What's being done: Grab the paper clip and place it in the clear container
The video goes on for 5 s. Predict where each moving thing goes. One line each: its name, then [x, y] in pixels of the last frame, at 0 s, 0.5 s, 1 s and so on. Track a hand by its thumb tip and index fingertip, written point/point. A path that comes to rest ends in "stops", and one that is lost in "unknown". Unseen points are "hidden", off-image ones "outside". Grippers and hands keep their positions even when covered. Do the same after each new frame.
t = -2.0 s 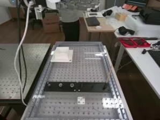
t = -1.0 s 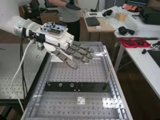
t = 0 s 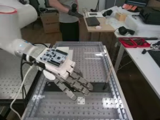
five-fingered robot hand: [73, 81]/[82, 77] [78, 87]/[85, 83] [82, 91]/[89, 88] [84, 92]/[90, 89] [85, 93]/[91, 90] [85, 95]/[91, 92] [84, 96]/[90, 94] [84, 97]/[90, 95] [84, 97]/[90, 95] [83, 98]/[90, 96] [83, 98]/[88, 97]
human hand in black glove: [79, 16]/[82, 16] [80, 18]/[84, 18] [82, 20]/[85, 20] [83, 22]/[86, 22] [83, 23]/[87, 24] [83, 25]/[87, 25] [84, 26]/[87, 26] stops

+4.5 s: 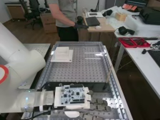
five-fingered robot hand: [83, 98]/[90, 96] [83, 98]/[88, 97] [82, 98]/[87, 97] [82, 98]/[87, 97] [83, 98]/[90, 95] [83, 98]/[89, 95] [82, 98]/[88, 96] [82, 98]/[85, 98] [82, 96]/[84, 95] [82, 83]/[85, 81] [82, 52]/[85, 50]
human hand in black glove: [84, 26]/[88, 27] [84, 27]/[87, 27] [84, 27]/[87, 27] [84, 27]/[87, 27] [84, 26]/[88, 27] [84, 26]/[88, 27] [84, 26]/[87, 27] [85, 26]/[87, 27] [84, 24]/[86, 24] [83, 14]/[85, 14] [80, 7]/[83, 6]

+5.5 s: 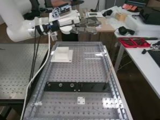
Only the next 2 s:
five-fingered robot hand: [82, 30]/[85, 28] [86, 31]/[89, 30] [89, 36]/[92, 36] [92, 44]/[94, 43] [94, 51]/[97, 50]
human hand in black glove: [80, 2]/[82, 2] [81, 7]/[84, 6] [83, 9]/[85, 9] [83, 11]/[85, 11] [84, 13]/[86, 13]

